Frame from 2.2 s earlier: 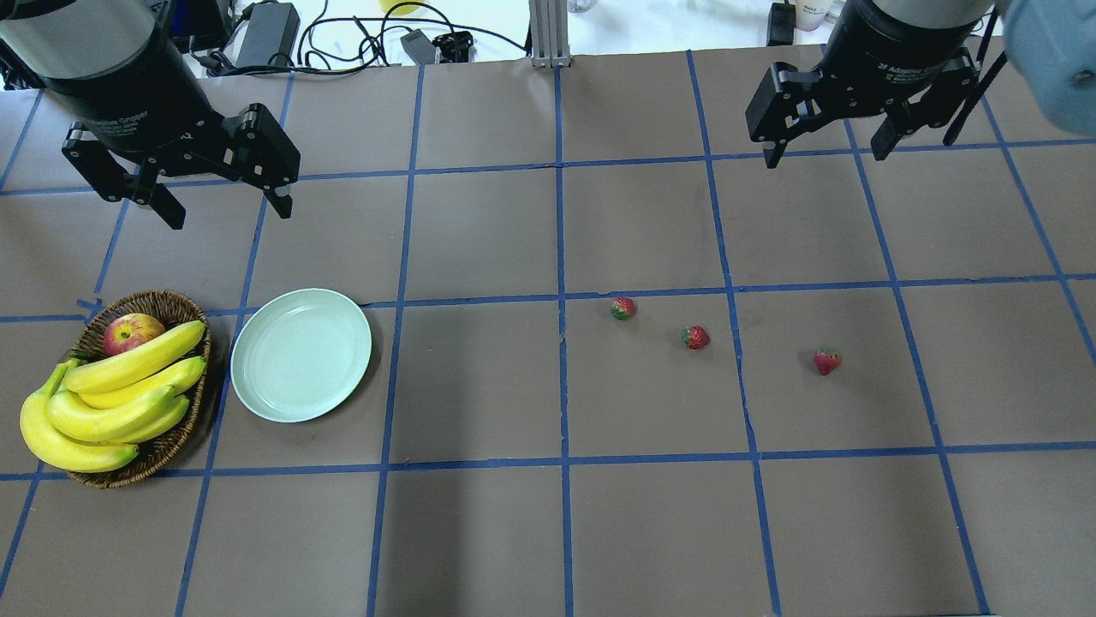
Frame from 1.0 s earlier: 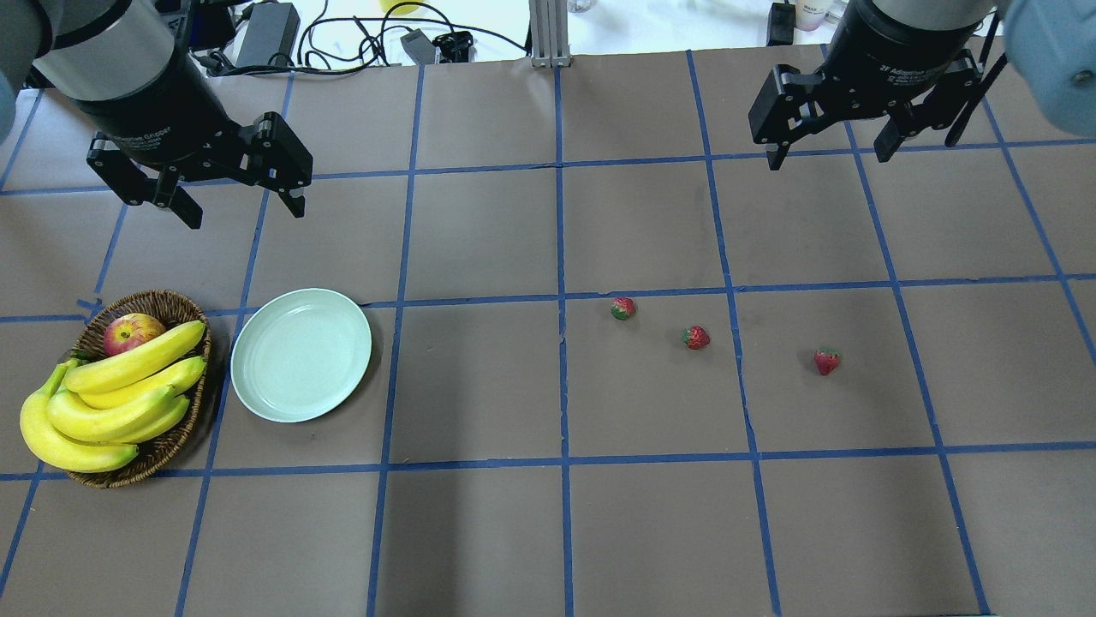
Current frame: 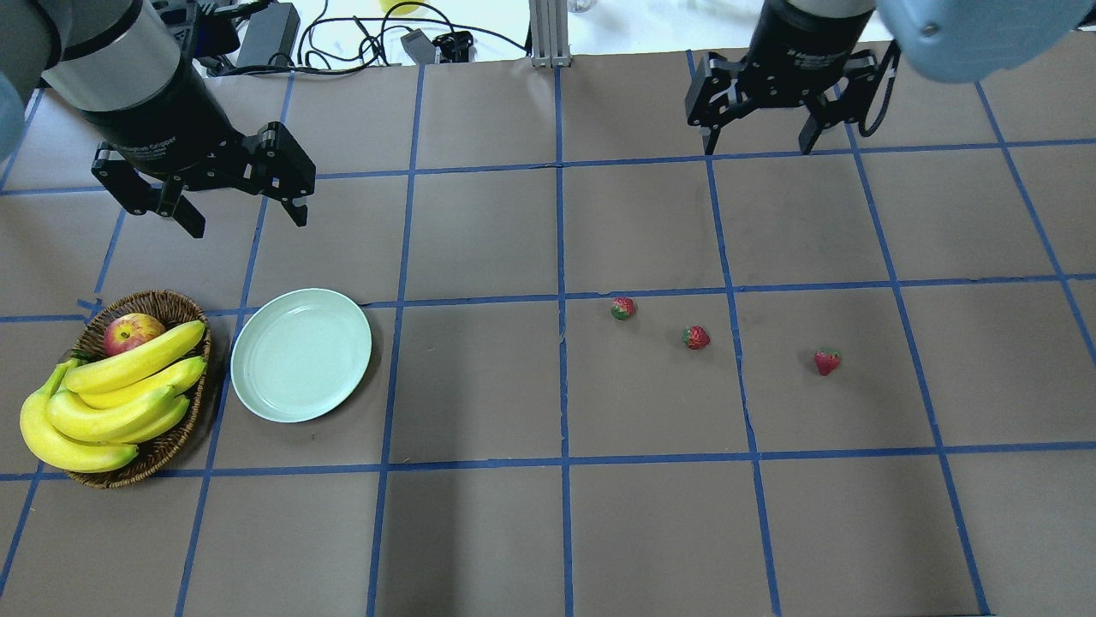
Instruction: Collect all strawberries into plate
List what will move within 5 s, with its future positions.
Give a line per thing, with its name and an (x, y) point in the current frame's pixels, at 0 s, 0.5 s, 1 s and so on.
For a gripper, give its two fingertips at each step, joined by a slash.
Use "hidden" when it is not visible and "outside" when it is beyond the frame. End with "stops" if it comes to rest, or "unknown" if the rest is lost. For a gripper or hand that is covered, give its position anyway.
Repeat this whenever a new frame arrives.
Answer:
red strawberry: (623, 308) (623, 308) (623, 308) (623, 308) (613, 303) (588, 290) (519, 333) (487, 364) (497, 371) stops
robot's right gripper: (711, 149)/(800, 148) (635, 233)/(709, 240) (609, 268)/(671, 276) (602, 289)/(656, 296) (610, 307)/(641, 312) (593, 289)/(615, 292) (501, 340)/(523, 343) (479, 367)/(508, 371) (501, 316)/(565, 324) (617, 280)/(683, 281) (682, 317)/(745, 312)

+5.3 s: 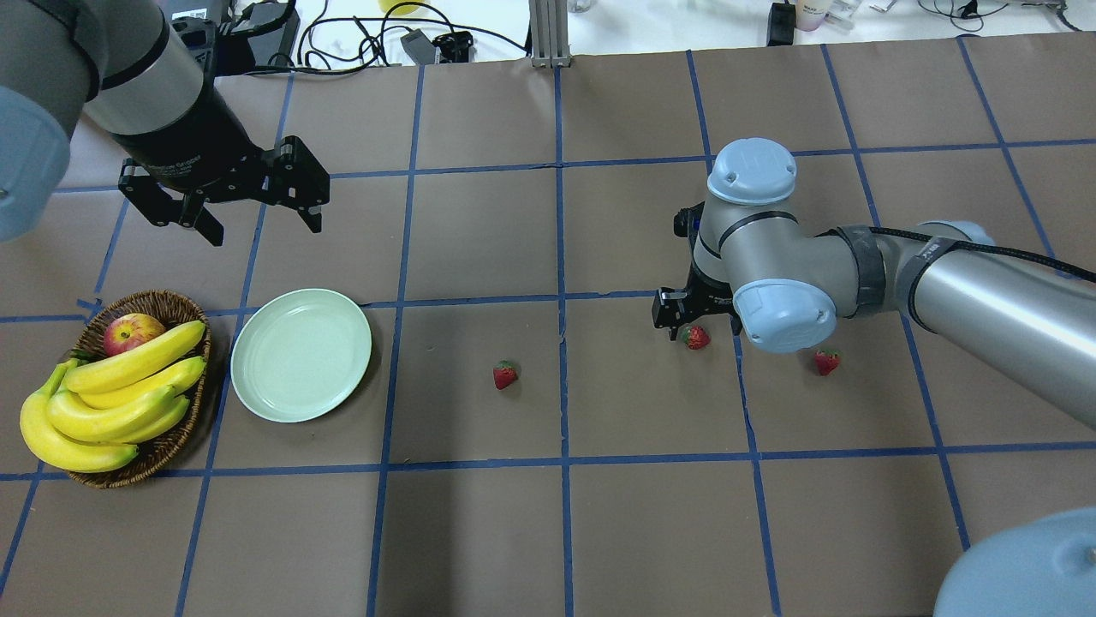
red strawberry: (695, 338) (696, 334) (661, 309) (564, 305) (502, 328) (494, 340) (495, 346) stops
robot's right gripper: (678, 329)/(738, 325) (687, 336)/(717, 334) (658, 303)/(684, 304) (543, 300)/(569, 308) (481, 337)/(506, 345) (476, 326)/(519, 340) (557, 292)/(618, 299) (685, 294)/(749, 295) (766, 322)/(831, 324) (792, 342)/(852, 344) (811, 351)/(837, 352)

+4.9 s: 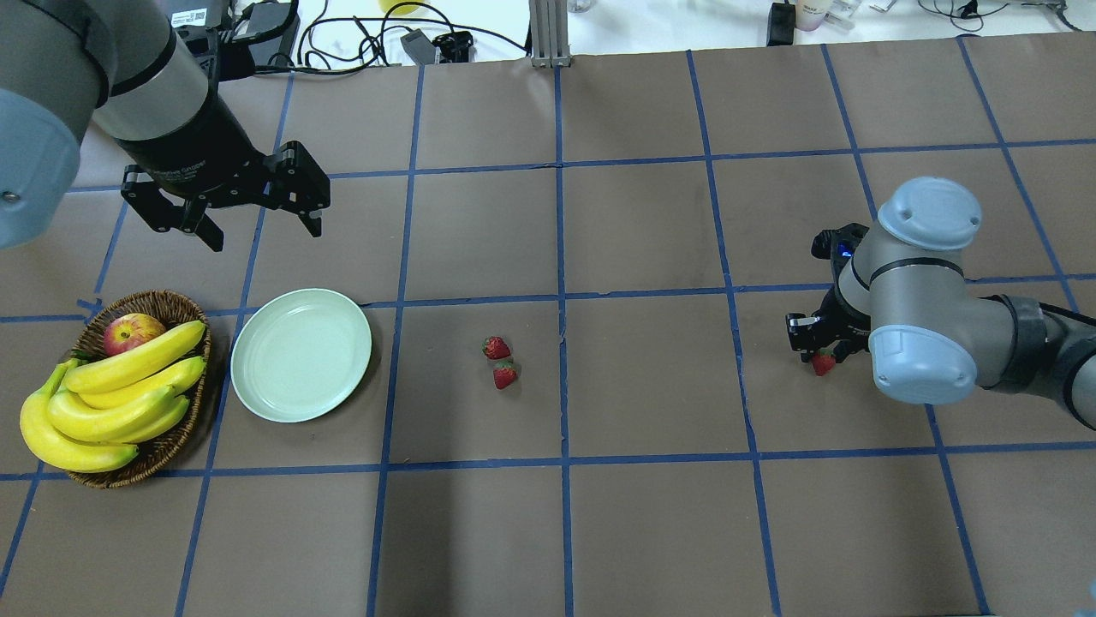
red strawberry: (824, 362) (763, 349) (702, 336) (635, 332) (561, 336) (487, 341) (454, 347) (414, 338) (382, 331) stops
robot's left gripper: (226, 244)/(315, 230) (226, 245)/(316, 231) (228, 246)/(317, 231) (228, 245)/(317, 230) (229, 245)/(318, 230) (226, 247)/(314, 231) (232, 262)/(319, 246) (218, 266)/(305, 248) (216, 267)/(302, 250) (254, 269)/(330, 267) (294, 273)/(351, 296)
robot's right gripper: (805, 350)/(844, 351) (814, 345)/(836, 346) (739, 321)/(761, 322) (598, 321)/(619, 327) (501, 327)/(521, 334) (462, 329)/(482, 336) (467, 328)/(503, 339) (488, 309)/(544, 322) (581, 264)/(650, 275) (672, 215)/(757, 221) (712, 161)/(814, 163)

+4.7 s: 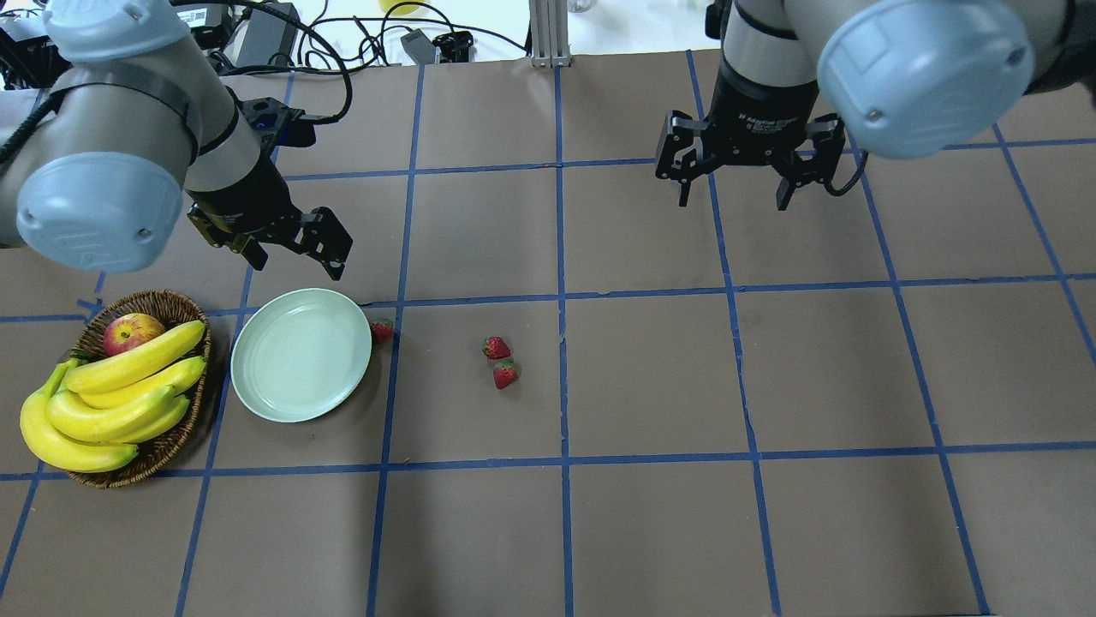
robot's left gripper: (273, 266)/(340, 279) (317, 281)/(366, 311) (352, 283)/(383, 323) (375, 285)/(395, 331) (387, 291)/(400, 339) (379, 295)/(387, 344) (375, 299)/(382, 347) (377, 311)/(382, 346) (387, 315)/(389, 332) (389, 275)/(392, 294) (303, 262)/(308, 280)
robot's right gripper: (698, 184)/(792, 187) (715, 158)/(818, 159) (754, 148)/(856, 149) (757, 156)/(857, 158) (758, 156)/(859, 157) stops

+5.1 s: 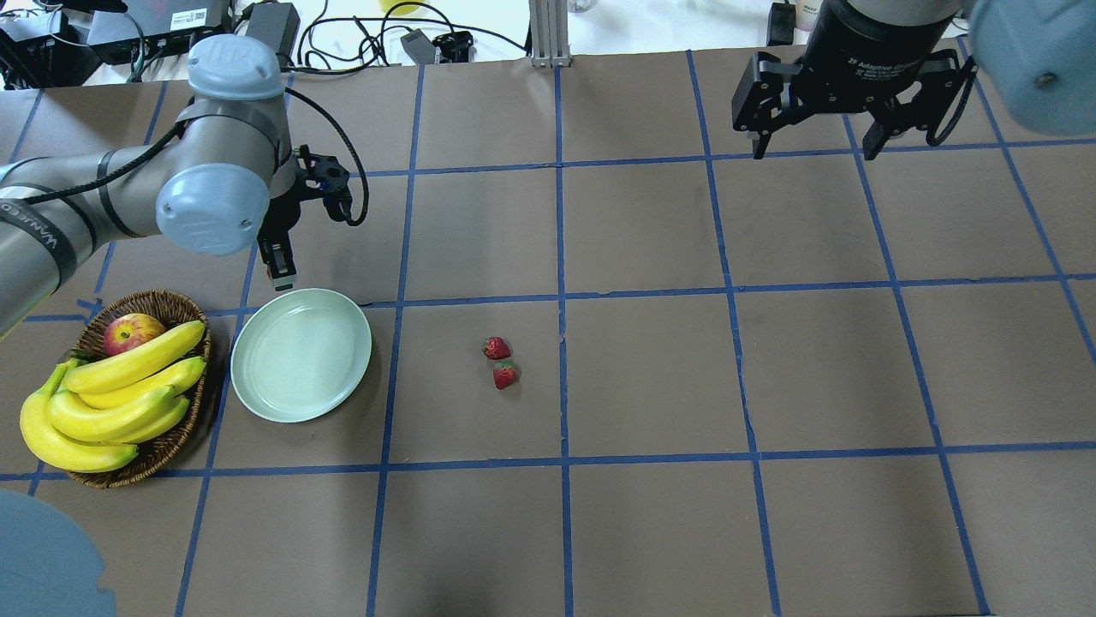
red strawberry: (497, 348) (497, 348) (497, 348) (497, 348) (497, 348) (497, 348) (497, 348) (497, 348) (497, 348) (497, 339) (464, 301)
robot's left gripper: (281, 269)/(287, 287) (263, 315)/(272, 331) (269, 328)/(280, 343) (259, 306)/(289, 339) (275, 268)/(328, 298) (346, 273)/(410, 281) (415, 287)/(476, 279) (461, 333)/(518, 314) (463, 352)/(518, 333) (483, 345)/(506, 338) (470, 304)/(491, 297)

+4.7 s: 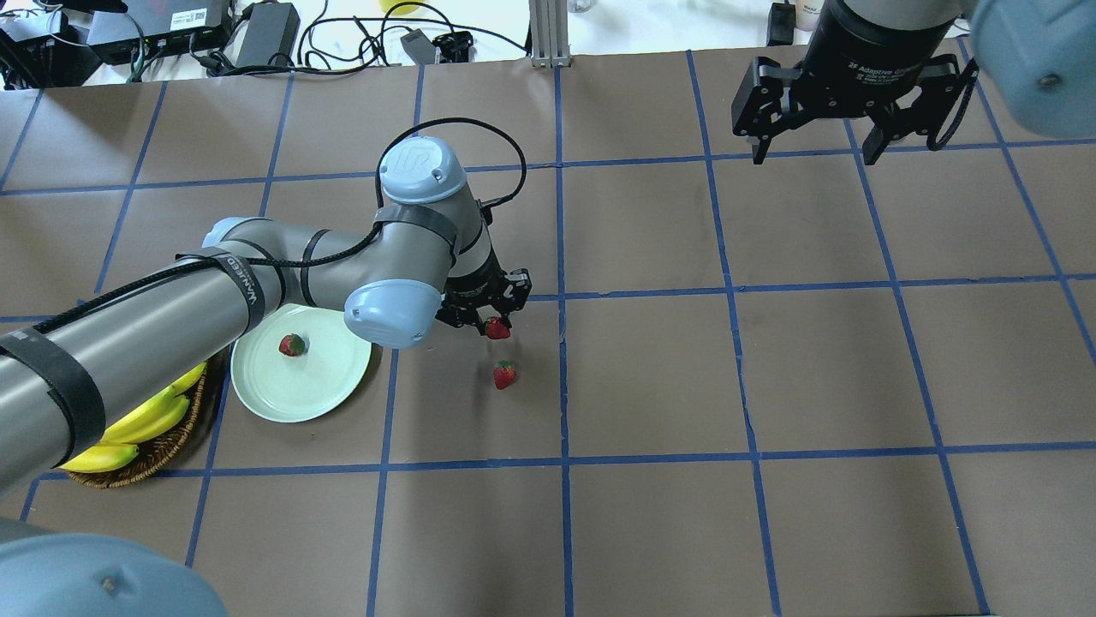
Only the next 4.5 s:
red strawberry: (497, 327) (437, 278) (371, 301) (315, 331) (307, 355) (308, 373) stops
robot's left gripper: (484, 329)/(505, 322) (431, 280)/(453, 274) (345, 284)/(368, 284) (307, 329)/(329, 333) (292, 341)/(323, 346) (300, 305)/(362, 305) (402, 315)/(468, 310) (444, 346)/(509, 345) (457, 364)/(519, 364) (459, 373)/(520, 373)

